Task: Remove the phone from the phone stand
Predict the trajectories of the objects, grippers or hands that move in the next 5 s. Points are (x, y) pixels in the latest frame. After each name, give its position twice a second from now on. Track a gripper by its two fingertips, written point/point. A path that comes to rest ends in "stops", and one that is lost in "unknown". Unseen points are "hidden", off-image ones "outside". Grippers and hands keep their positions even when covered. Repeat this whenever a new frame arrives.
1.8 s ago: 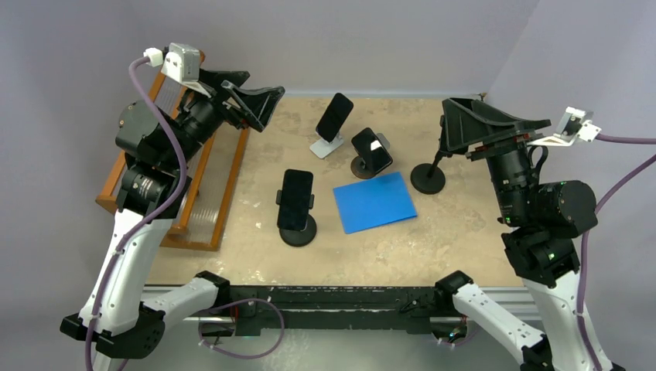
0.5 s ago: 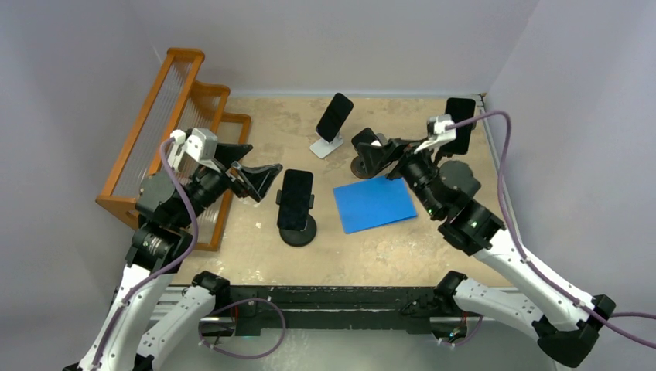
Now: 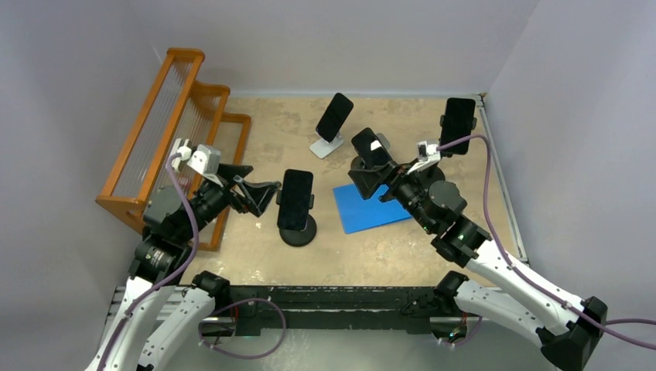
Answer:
black phone: (295, 200) (295, 200) (295, 200) (295, 200) (296, 200) (303, 200) (309, 201) (315, 201) stops
black round-base phone stand: (296, 218) (296, 218) (296, 218) (296, 218) (297, 218) (304, 218) (310, 218) (316, 217) stops
robot's left gripper: (253, 166)/(280, 182) (270, 177)/(292, 188) (265, 180)/(287, 184) (261, 190)/(282, 194) (260, 194)/(281, 198) (262, 200)/(283, 204) (269, 202)/(287, 206) (290, 205)/(302, 211) (301, 200)/(310, 205) (298, 191)/(301, 195) (300, 199)/(301, 202)
robot's right gripper: (350, 171)/(372, 167) (333, 188)/(349, 178) (314, 197)/(325, 191) (304, 202)/(312, 199) (302, 203)/(307, 201) (302, 203)/(304, 202) (313, 205)/(316, 204) (331, 201)/(334, 200) (331, 203)/(334, 202) (329, 203)/(331, 201) (325, 200)/(327, 199)

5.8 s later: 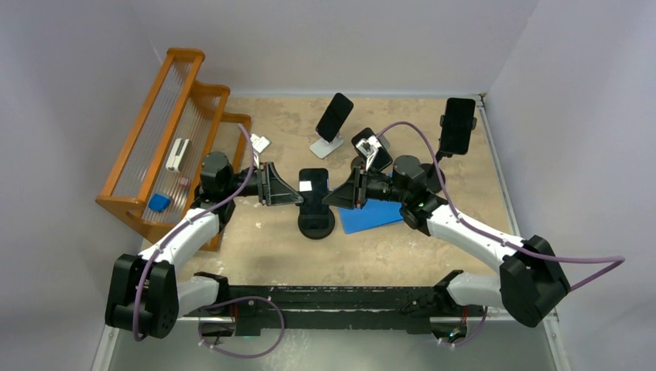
robot's left gripper: (303, 197)/(303, 198) (303, 198)/(303, 199) (302, 196)/(303, 196) (300, 197)/(302, 197) (299, 196)/(300, 197) (299, 199)/(301, 200) (301, 198)/(302, 198) (300, 201)/(303, 200) (287, 194)/(297, 197) (283, 197)/(295, 202) (293, 202)/(298, 207)
robot's right gripper: (323, 200)/(325, 198) (322, 198)/(328, 193) (328, 176)/(344, 168) (313, 154)/(343, 153) (295, 153)/(329, 147) (293, 165)/(326, 155) (293, 166)/(326, 157) (292, 169)/(324, 160) (301, 168)/(332, 158) (310, 175)/(340, 164) (297, 172)/(328, 159)

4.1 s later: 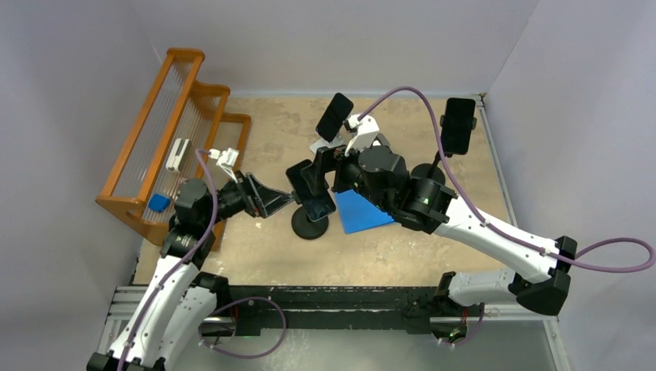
robot's left gripper: (281, 192)/(293, 196) (287, 203)/(297, 208) (294, 203)/(299, 207) (293, 207)/(297, 212) (292, 209)/(296, 214) (292, 209)/(296, 214) (292, 209)/(296, 214) (292, 209)/(296, 214) (291, 197)/(296, 203) (296, 193)/(299, 196) (298, 196)/(300, 199)
robot's right gripper: (303, 170)/(334, 160) (309, 174)/(339, 163) (293, 171)/(324, 158) (282, 166)/(314, 151) (283, 178)/(313, 161) (285, 179)/(313, 162) stops

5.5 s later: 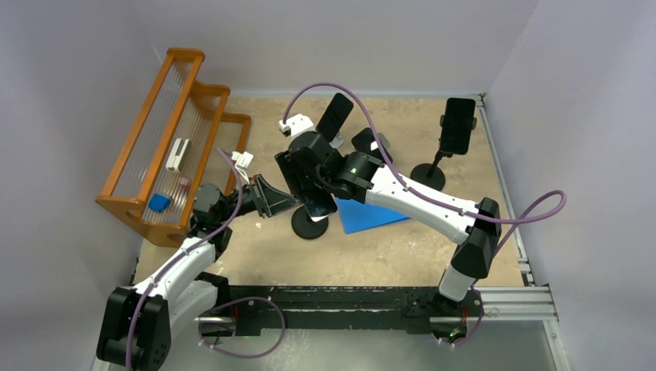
robot's right gripper: (290, 177)/(313, 164) (288, 175)/(318, 159) (293, 177)/(323, 162) (294, 179)/(317, 167) (293, 179)/(317, 167) (294, 178)/(318, 166) (297, 177)/(321, 166) (299, 176)/(323, 166) (299, 175)/(323, 166) (302, 174)/(326, 166) (316, 170)/(340, 160)

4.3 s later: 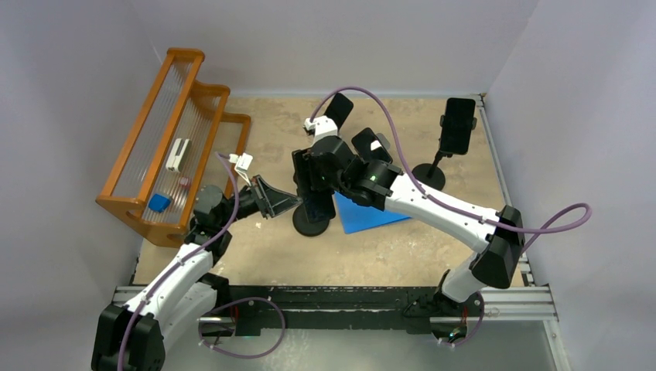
black phone: (316, 191) (320, 189) (325, 186) (321, 185) (319, 184) (319, 184) (319, 184) (319, 184) (318, 186) (323, 185) (329, 181)
black round-base phone stand: (313, 209) (316, 205) (320, 202) (318, 202) (316, 202) (315, 202) (315, 202) (315, 202) (314, 203) (317, 201) (321, 197)
robot's left gripper: (299, 196)/(300, 197) (298, 195)/(298, 195) (300, 195)/(302, 199) (304, 189)/(307, 192) (309, 187)/(310, 188) (308, 187)/(309, 189) (307, 187)/(309, 188) (306, 188)/(308, 189) (303, 191)/(305, 192) (301, 195)/(301, 195) (305, 194)/(308, 198)
robot's right gripper: (300, 175)/(324, 167) (320, 168)/(345, 160) (308, 172)/(332, 161) (301, 173)/(324, 161) (299, 174)/(322, 162) (297, 173)/(321, 161) (293, 172)/(322, 160) (297, 173)/(320, 163) (297, 174)/(320, 164) (316, 167)/(340, 159) (309, 169)/(332, 159)

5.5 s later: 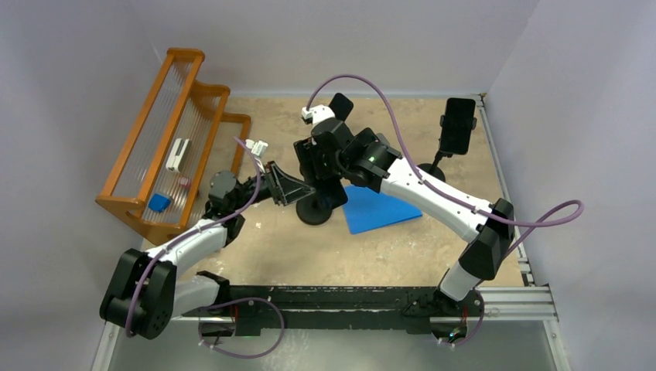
robot's right gripper: (303, 170)/(325, 160) (302, 170)/(324, 160) (294, 161)/(325, 148) (326, 169)/(355, 155) (313, 197)/(339, 178) (309, 197)/(336, 177) (309, 195)/(332, 177) (309, 196)/(332, 179) (312, 197)/(332, 181) stops

